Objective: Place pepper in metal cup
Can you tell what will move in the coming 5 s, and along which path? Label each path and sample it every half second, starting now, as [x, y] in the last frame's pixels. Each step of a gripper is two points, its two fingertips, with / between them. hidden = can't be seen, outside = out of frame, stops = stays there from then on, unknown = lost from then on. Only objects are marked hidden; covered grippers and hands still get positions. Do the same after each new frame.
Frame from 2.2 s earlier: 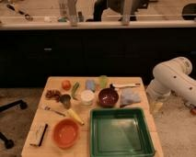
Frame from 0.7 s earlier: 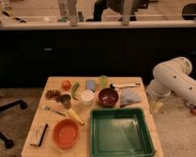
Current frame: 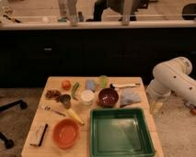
robot's right gripper: [152, 113]/[146, 91] [152, 113]/[147, 91] [149, 111]/[140, 88] [141, 109]/[126, 88] [131, 103]/[113, 87] [127, 99]/[108, 85] [127, 99]/[108, 85] [122, 95]/[102, 84] [108, 90]/[85, 85] [99, 88]/[78, 86] [95, 88]/[73, 88]

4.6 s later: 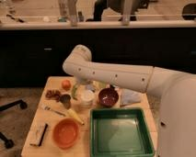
robot's right gripper: [98, 88]/[76, 87] [95, 88]/[74, 88] [95, 88]/[74, 88] [87, 82]/[67, 83] [84, 79]/[65, 82] [87, 83]/[69, 85] [88, 87]/[70, 88] [86, 88]/[69, 89] [86, 88]/[69, 89] [84, 89]/[67, 90] [81, 89]/[64, 91]

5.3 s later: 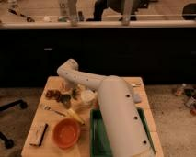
green pepper: [75, 90] [75, 90] [74, 90] [73, 90] [73, 90] [73, 87] [74, 84] [74, 83] [72, 83] [72, 83] [69, 84]
robot's right gripper: [81, 90]/[64, 92] [79, 91]/[65, 93] [74, 92]/[69, 93] [73, 92]/[70, 93] [73, 92]/[70, 93] [76, 89]/[73, 89] [76, 86]/[72, 86] [73, 84]/[70, 85] [71, 84]/[68, 85] [71, 84]/[68, 85] [68, 83]/[65, 84]

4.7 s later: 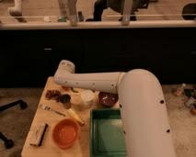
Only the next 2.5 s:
green pepper: [72, 83] [67, 85] [63, 87] [59, 89] stops
robot's right gripper: [71, 84]/[68, 85] [65, 83]/[62, 83] [61, 87]/[57, 88] [60, 89]/[56, 90] [59, 89]/[56, 90] [59, 91]/[55, 92]

